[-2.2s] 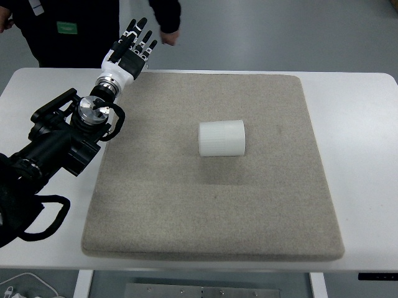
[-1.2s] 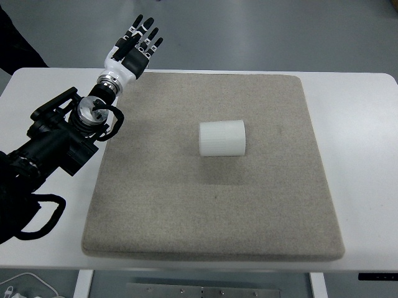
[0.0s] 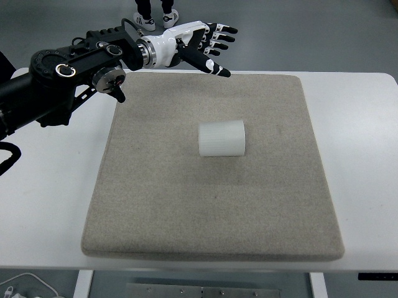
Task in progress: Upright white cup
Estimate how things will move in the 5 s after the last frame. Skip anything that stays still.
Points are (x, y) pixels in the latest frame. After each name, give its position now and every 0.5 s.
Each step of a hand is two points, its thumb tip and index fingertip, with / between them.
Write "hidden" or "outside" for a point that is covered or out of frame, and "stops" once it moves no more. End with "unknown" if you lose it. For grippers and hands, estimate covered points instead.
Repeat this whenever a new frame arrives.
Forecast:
white cup: (222, 138) (222, 138) (222, 138) (222, 138) (222, 138) (221, 139) (220, 136) (222, 117) (226, 83) (223, 56) (200, 41)
black and white robot hand: (229, 74)/(236, 31) (226, 116)/(246, 77) (225, 131)/(248, 94) (223, 144)/(248, 109) (222, 151)/(246, 118) (223, 153)/(246, 122) (223, 150)/(245, 121) (226, 129)/(246, 98) (230, 92)/(244, 57) (224, 63)/(234, 23) (201, 49)/(201, 4)

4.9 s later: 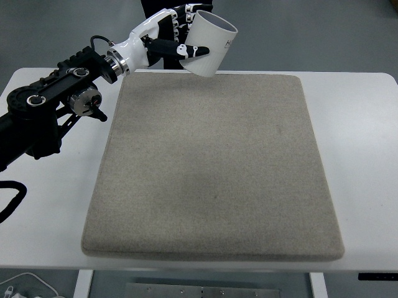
white cup: (208, 43) (179, 44) (169, 66) (172, 83) (176, 96) (179, 103) (175, 104) (174, 108) stops
black and white robot hand: (208, 51)/(212, 7) (179, 53)/(173, 10) (172, 73)/(162, 33) (176, 90)/(166, 53) (180, 102)/(169, 67) (185, 108)/(175, 71) (185, 108)/(172, 67) (189, 95)/(175, 52) (187, 41)/(166, 16) (158, 5)/(133, 0) (136, 5)/(111, 0)

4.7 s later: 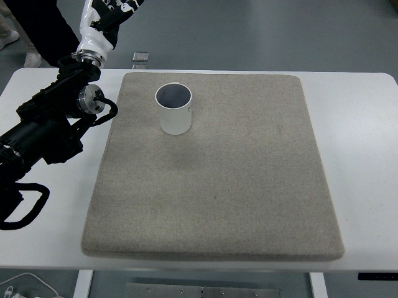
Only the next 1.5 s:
black and white robot hand: (144, 0)/(117, 0) (132, 8)/(108, 1) (131, 28)/(116, 30) (137, 34)/(126, 34)

